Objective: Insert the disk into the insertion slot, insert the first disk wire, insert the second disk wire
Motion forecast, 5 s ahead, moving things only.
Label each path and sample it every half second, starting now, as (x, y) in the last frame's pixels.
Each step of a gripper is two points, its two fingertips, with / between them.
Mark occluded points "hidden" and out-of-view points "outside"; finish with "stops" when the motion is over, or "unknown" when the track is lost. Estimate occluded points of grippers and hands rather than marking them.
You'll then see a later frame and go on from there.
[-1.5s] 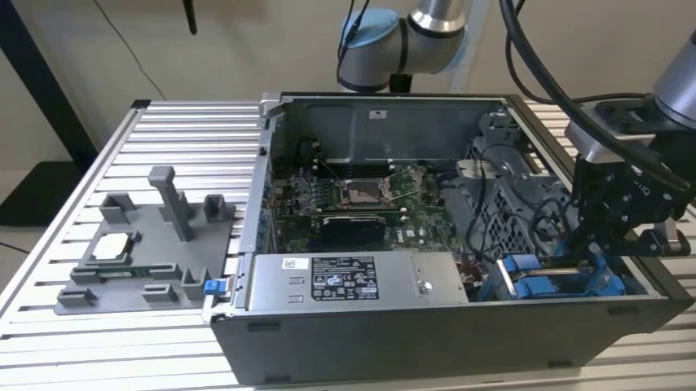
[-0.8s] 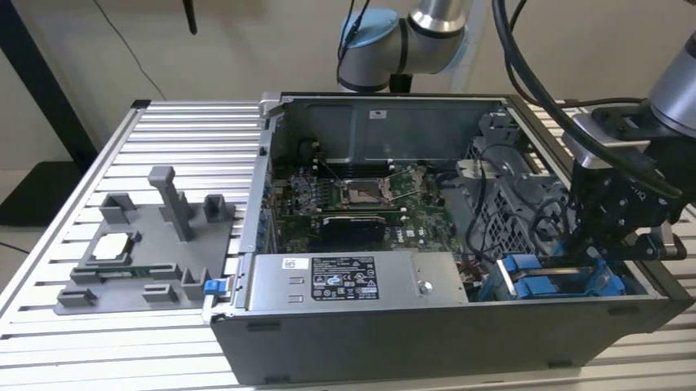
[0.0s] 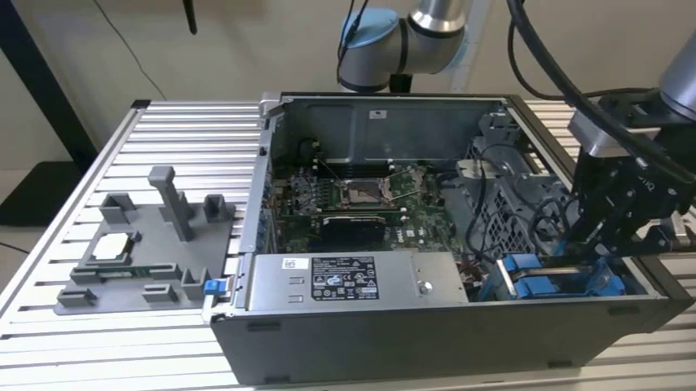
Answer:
gripper: (568, 210)/(611, 274) (576, 197)/(622, 262) (579, 186)/(627, 249) (579, 181)/(626, 243) (590, 178)/(637, 240) (595, 177)/(641, 239) (593, 177)/(638, 239) (589, 177)/(633, 239) (586, 170)/(625, 233) (595, 205)/(595, 205) (595, 205)/(595, 205)

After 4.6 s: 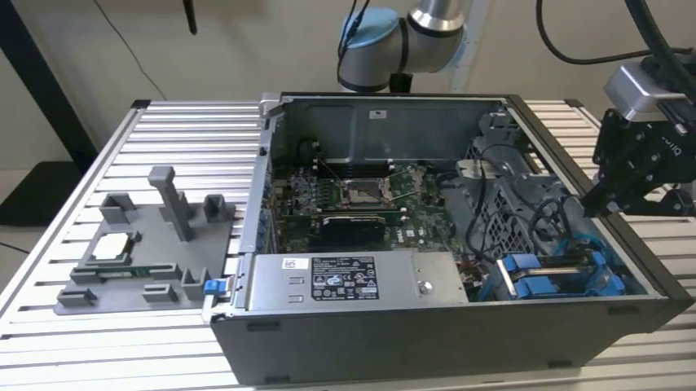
black disk power cable: (554, 217) (552, 216) (551, 214) (550, 212) (549, 211) (546, 212) (543, 214) (541, 216) (538, 218) stops
gripper: (595, 205)/(595, 205) (595, 205)/(595, 205) (594, 205)/(594, 205) (595, 201)/(595, 201) (590, 195)/(590, 195) (584, 189)/(584, 189) (575, 192)/(575, 192) (568, 200)/(568, 200) (562, 206)/(562, 206) (559, 211)/(559, 211) (555, 214)/(555, 214)

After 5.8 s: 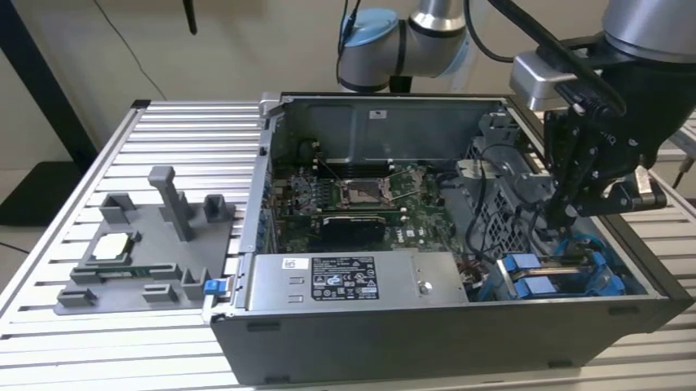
gripper: (559, 217)/(559, 217) (561, 218)/(561, 218) (559, 222)/(559, 222) (558, 227)/(558, 227) (558, 232)/(558, 232) (558, 237)/(558, 237) (559, 242)/(559, 242) (562, 244)/(562, 244) stops

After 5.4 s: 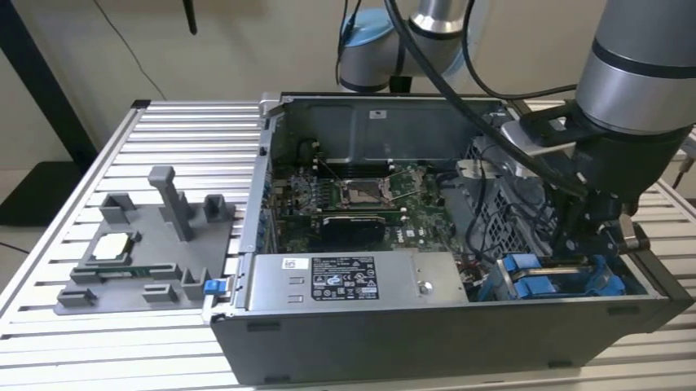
gripper: (565, 246)/(565, 246) (564, 246)/(564, 246) (564, 246)/(564, 246) (563, 246)/(563, 246) (562, 248)/(562, 248) (561, 250)/(561, 250) (547, 210)/(589, 273) (550, 205)/(593, 269) (551, 201)/(595, 266) (552, 196)/(597, 260) (553, 190)/(599, 255)

